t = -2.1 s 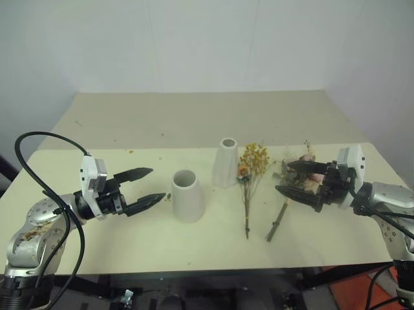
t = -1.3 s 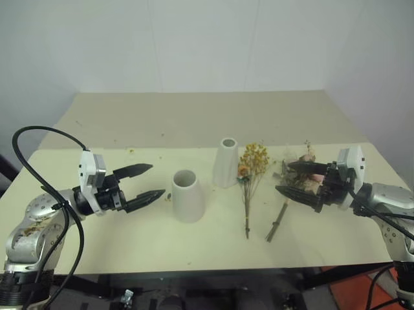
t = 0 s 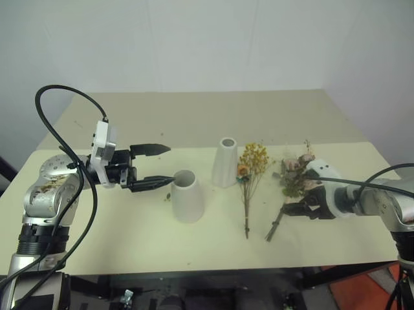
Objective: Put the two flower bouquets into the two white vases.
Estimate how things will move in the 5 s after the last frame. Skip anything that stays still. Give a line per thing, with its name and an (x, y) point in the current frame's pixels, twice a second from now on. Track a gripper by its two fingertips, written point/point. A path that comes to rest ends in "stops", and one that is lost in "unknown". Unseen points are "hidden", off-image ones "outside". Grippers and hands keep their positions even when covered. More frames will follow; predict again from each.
pink rose bouquet: (294, 182) (287, 181) (295, 163) (322, 106) (301, 40) (261, 35) (255, 40) (254, 41) (254, 41) (256, 42) (257, 46)
left gripper: (171, 149)/(175, 179) (171, 148)/(176, 178) (171, 142)/(177, 171) (172, 131)/(180, 158) (174, 129)/(184, 154) stops
right gripper: (285, 205)/(281, 210) (282, 201)/(280, 204) (293, 181)/(291, 184) (309, 135)/(307, 137) (281, 78)/(277, 80) (245, 70)/(242, 72) (236, 78)/(233, 80) (236, 79)/(233, 81) (235, 79)/(233, 81) (237, 81)/(234, 83) (237, 85)/(234, 87)

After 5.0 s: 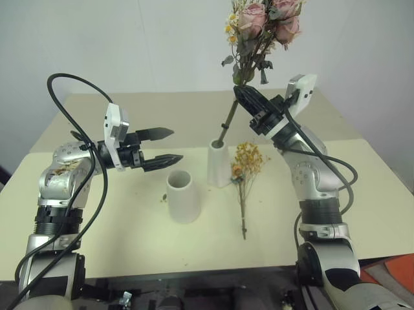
pink rose bouquet: (257, 46) (259, 43) (259, 43) (254, 44) (239, 58) (234, 67) (229, 79) (220, 93) (212, 102) stops
right gripper: (237, 85)/(234, 87) (241, 82)/(238, 84) (241, 81)/(239, 83) (237, 83)/(234, 85) (228, 101)/(226, 103) (226, 111)/(223, 113) (223, 121)/(220, 123) (223, 123)/(214, 132) (238, 121)/(220, 140) (260, 148)/(242, 163) (250, 184)/(241, 191)

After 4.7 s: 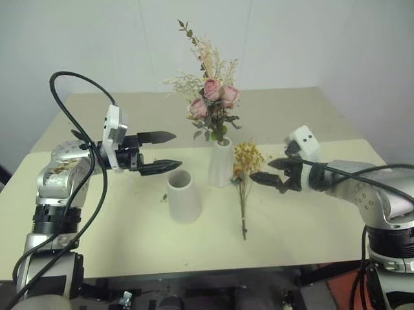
yellow flower bouquet: (247, 178) (247, 178) (260, 166) (290, 129) (305, 61) (230, 52) (193, 64) (184, 71) (179, 76) (175, 81) (169, 88)
left gripper: (177, 136)/(182, 163) (172, 134)/(178, 162) (162, 133)/(170, 161) (148, 137)/(158, 163) (132, 150)/(141, 177) (130, 158)/(137, 187) stops
right gripper: (267, 163)/(249, 176) (239, 197)/(235, 201) (256, 184)/(254, 187) (278, 153)/(276, 155) (278, 99)/(275, 101) (217, 96)/(214, 99) (185, 114)/(183, 116) (176, 124)/(174, 126) (171, 131)/(169, 134) (166, 139)/(164, 142) (163, 143)/(160, 147)

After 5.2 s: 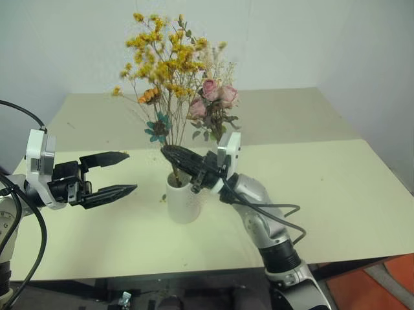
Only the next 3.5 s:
yellow flower bouquet: (168, 92) (157, 123) (175, 137) (164, 156) stops
left gripper: (130, 156)/(138, 186) (133, 150)/(140, 181) (137, 152)/(144, 181) (140, 154)/(146, 183) (138, 156)/(146, 185) (134, 163)/(142, 193) (133, 162)/(141, 192) (132, 160)/(141, 190)
right gripper: (163, 146)/(160, 149) (187, 138)/(171, 161) (201, 141)/(187, 168) (203, 148)/(192, 177) (256, 158)/(245, 185) (304, 165)/(292, 189) stops

